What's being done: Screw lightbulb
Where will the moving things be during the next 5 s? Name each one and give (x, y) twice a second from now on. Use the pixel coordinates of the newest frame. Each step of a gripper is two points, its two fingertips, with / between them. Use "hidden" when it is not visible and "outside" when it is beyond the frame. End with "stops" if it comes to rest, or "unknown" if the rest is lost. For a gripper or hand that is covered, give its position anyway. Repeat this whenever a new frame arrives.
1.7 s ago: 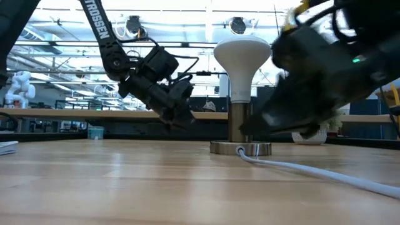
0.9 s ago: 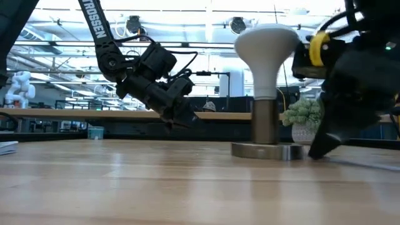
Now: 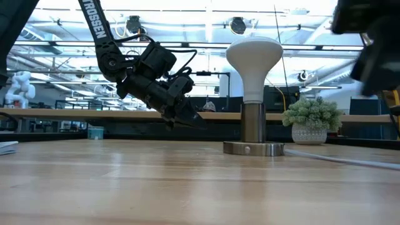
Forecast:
white light bulb: (254, 66) (254, 66) (254, 66) (253, 66) (251, 67) (246, 70) stops
metal lamp base with white cord: (253, 133) (253, 133) (253, 133) (253, 133) (250, 133) (247, 133) stops
robot's left gripper: (207, 126)/(207, 126) (207, 127)/(207, 127) (207, 128)/(207, 128) (204, 132)/(204, 132) (204, 132)/(204, 132) (204, 132)/(204, 132) (201, 136)/(201, 136) (215, 123)/(215, 123) (220, 120)/(220, 119) (206, 115)/(218, 115) (212, 126)/(221, 122)
robot's right gripper: (369, 95)/(369, 95) outside (378, 153)/(378, 153) (374, 107)/(374, 107) outside (363, 144)/(363, 144) (330, 106)/(330, 106) (293, 80)/(293, 80) (290, 84)/(290, 84) stops

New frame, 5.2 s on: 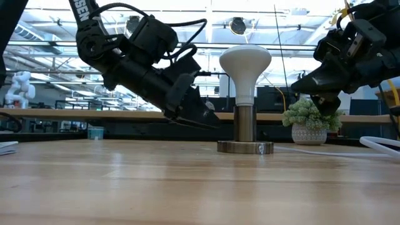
white light bulb: (244, 71) (244, 71) (245, 72) (246, 72) (246, 72) (247, 69) (236, 67) (235, 67) (238, 69) (238, 73) (239, 77)
metal lamp base with white cord: (245, 133) (245, 133) (246, 133) (246, 133) (247, 133) (247, 133) (234, 129) (234, 130) (237, 132) stops
robot's left gripper: (215, 127)/(221, 124) (229, 130)/(237, 126) (238, 136)/(244, 136) (243, 140)/(251, 140) (243, 141)/(248, 141) (245, 146)/(245, 147) (235, 141)/(228, 138) (235, 141)/(228, 138) (237, 142)/(232, 141) (238, 144)/(238, 144) (233, 140)/(241, 140)
robot's right gripper: (292, 87)/(292, 87) (293, 91)/(293, 91) (293, 91)/(293, 91) (293, 92)/(293, 92) (287, 82)/(287, 82) (278, 104)/(278, 105) (270, 100)/(268, 105) (238, 90)/(238, 97) (236, 91)/(236, 97) (237, 94)/(239, 99) (236, 95)/(241, 99)

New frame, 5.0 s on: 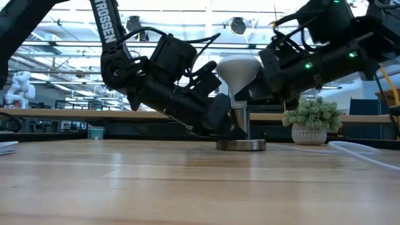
white light bulb: (239, 77) (235, 77) (246, 72) stops
robot's left gripper: (233, 140)/(241, 140) (222, 131)/(233, 131) (242, 136)/(248, 138) (245, 138)/(247, 138) (244, 139)/(247, 138) (243, 142)/(245, 142) (242, 142)/(245, 143) (242, 143)/(245, 143) (242, 143)/(245, 143) (243, 142)/(246, 142) (244, 139)/(247, 139)
robot's right gripper: (236, 95)/(241, 99) (220, 81)/(226, 83) (264, 87)/(266, 89) (272, 99)/(272, 100) (258, 101)/(258, 101) (254, 103)/(254, 103) (256, 105)/(256, 105) (260, 100)/(260, 100) (258, 94)/(258, 94) (245, 92)/(245, 92) (267, 110)/(267, 110)

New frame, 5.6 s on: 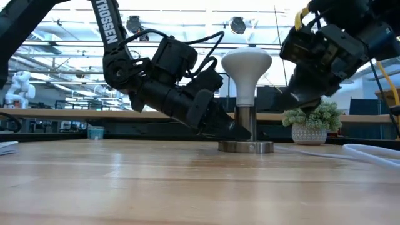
robot's left gripper: (243, 143)/(247, 142) (231, 122)/(234, 116) (203, 133)/(205, 128) (200, 129)/(205, 123) (200, 127)/(203, 125) (218, 110)/(218, 110) (228, 109)/(228, 109) (231, 106)/(231, 106) (223, 105)/(223, 105) (231, 96)/(231, 96) (233, 102)/(233, 102)
robot's right gripper: (274, 108)/(274, 108) (281, 105)/(281, 105) (281, 106)/(281, 106) (280, 105)/(280, 105) (288, 111)/(288, 111) (262, 93)/(262, 93) (250, 87)/(250, 87) (257, 90)/(257, 90) (258, 102)/(258, 102) (249, 104)/(249, 104) (244, 101)/(244, 101)

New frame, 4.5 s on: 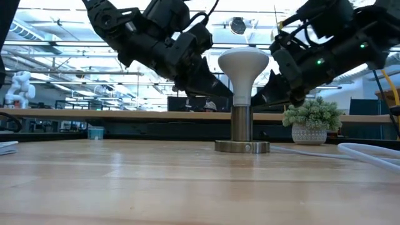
white light bulb: (242, 72) (241, 72) (236, 67) (227, 57) (224, 53) (224, 53) (225, 53) (226, 52) (233, 52) (247, 53) (260, 54)
metal lamp base with white cord: (242, 133) (241, 133) (236, 133) (226, 133) (222, 133) (222, 133) (223, 133) (225, 133) (232, 133) (246, 133) (260, 134)
robot's left gripper: (231, 96)/(231, 96) (233, 102)/(233, 102) (228, 106)/(228, 106) (217, 121)/(217, 121) (205, 134)/(205, 134) (197, 143)/(197, 143) (195, 146)/(196, 145) (199, 142)/(201, 141) (195, 120)/(192, 116) (218, 129)/(219, 126) (242, 133)/(247, 129)
robot's right gripper: (249, 104)/(249, 104) (244, 101)/(244, 101) (248, 101)/(248, 101) (255, 107)/(255, 107) (282, 98)/(282, 98) (306, 112)/(306, 112) (308, 104)/(308, 104) (316, 120)/(316, 120) (328, 102)/(328, 102) (321, 94)/(321, 94) (293, 115)/(293, 115)

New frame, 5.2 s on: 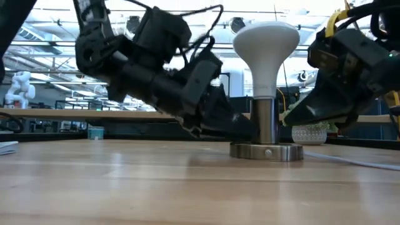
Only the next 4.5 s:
robot's left gripper: (249, 136)/(256, 132) (255, 136)/(261, 133) (256, 135)/(262, 132) (253, 139)/(258, 137) (256, 140)/(262, 138) (257, 140)/(264, 139) (258, 139)/(266, 137) (258, 139)/(268, 136) (258, 140)/(268, 137) (258, 142)/(263, 142)
robot's right gripper: (288, 121)/(288, 121) (275, 142)/(275, 142) (272, 140)/(272, 140) (286, 133)/(286, 133) (263, 145)/(263, 145) (262, 153)/(262, 153) (262, 153)/(262, 153) (290, 120)/(290, 120) (280, 140)/(280, 140) (278, 140)/(278, 140)

